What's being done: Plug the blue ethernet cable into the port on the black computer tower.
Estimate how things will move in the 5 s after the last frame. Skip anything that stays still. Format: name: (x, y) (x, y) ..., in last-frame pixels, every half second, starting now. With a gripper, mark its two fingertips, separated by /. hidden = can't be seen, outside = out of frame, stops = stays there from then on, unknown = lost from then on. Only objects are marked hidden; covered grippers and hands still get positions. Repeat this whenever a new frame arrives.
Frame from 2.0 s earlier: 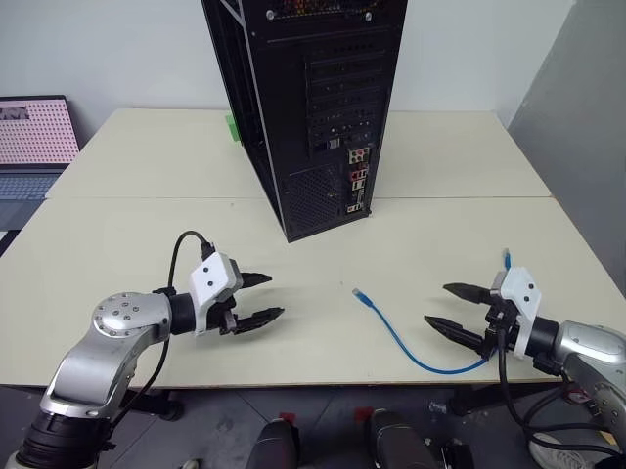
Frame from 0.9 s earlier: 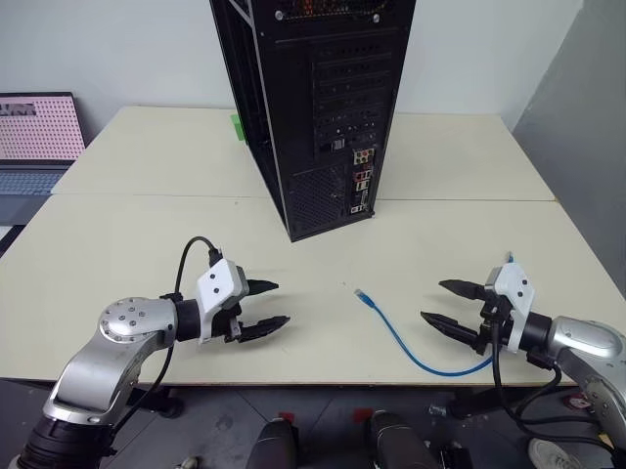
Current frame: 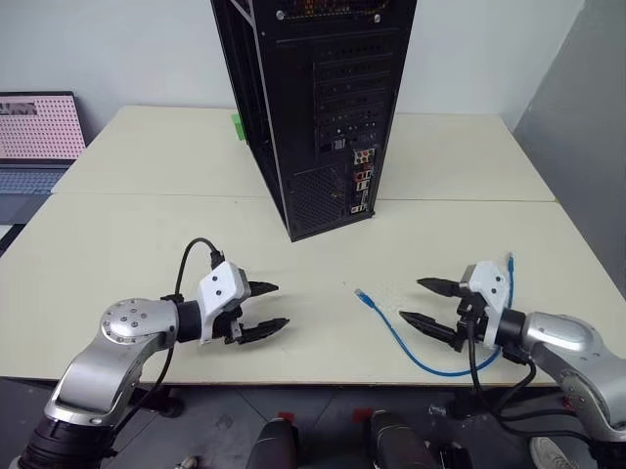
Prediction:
blue ethernet cable: (450, 330) (450, 330) (450, 327) (447, 318) (444, 309) (444, 310) (444, 311) (450, 313) stops
left gripper: (279, 287)/(291, 320) (288, 291)/(296, 325) (305, 287)/(310, 323) (319, 283)/(322, 319) (333, 279)/(334, 315) (341, 286)/(340, 310) (344, 296)/(342, 305) (359, 290)/(355, 302) (363, 280)/(358, 291) stops
right gripper: (416, 280)/(398, 312) (375, 299)/(359, 324) (375, 303)/(369, 312) (366, 300)/(363, 307) (358, 297)/(357, 303) (357, 298)/(356, 307) (358, 297)/(355, 312) (363, 291)/(356, 309) (370, 287)/(353, 304) (369, 287)/(355, 301) (368, 286)/(358, 301)

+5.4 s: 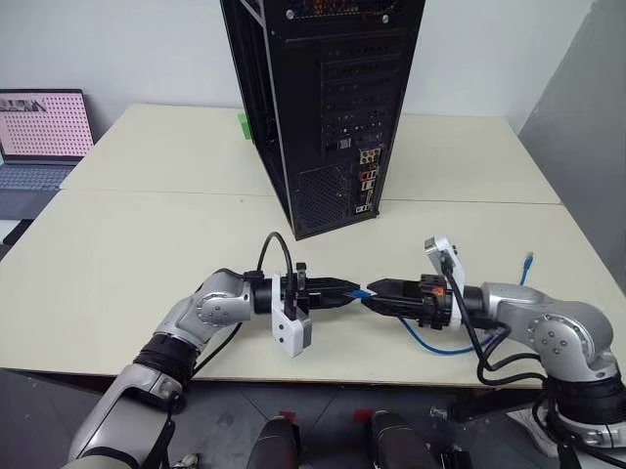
blue ethernet cable: (450, 312) (450, 311) (451, 307) (455, 293) (451, 269) (447, 254) (445, 254) (442, 252) (440, 251) (437, 252) (432, 249)
left gripper: (361, 286)/(356, 297) (360, 285)/(356, 296) (356, 276)/(354, 292) (335, 241)/(345, 270) (317, 203)/(341, 225) (308, 181)/(340, 200) (311, 188)/(343, 207) (310, 191)/(341, 211) (306, 194)/(337, 214) stops
right gripper: (367, 285)/(360, 301) (365, 287)/(361, 297) (368, 283)/(366, 288) (382, 252)/(381, 256) (379, 210)/(378, 215) (374, 186)/(372, 191) (373, 186)/(371, 191) (369, 184)/(367, 189) (365, 183)/(364, 188) (359, 184)/(357, 189) (354, 181)/(352, 186)

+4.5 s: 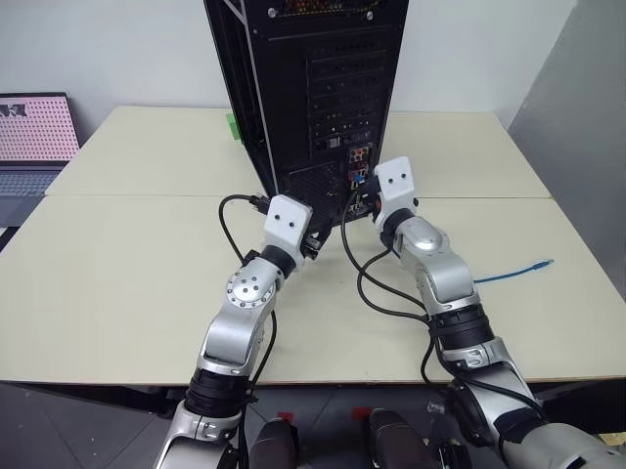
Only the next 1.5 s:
left gripper: (303, 195)/(335, 217) (303, 195)/(335, 217) (294, 197)/(325, 219) (283, 200)/(313, 223)
right gripper: (359, 184)/(357, 189) (354, 181)/(352, 186) (368, 184)/(355, 192) (383, 187)/(359, 201)

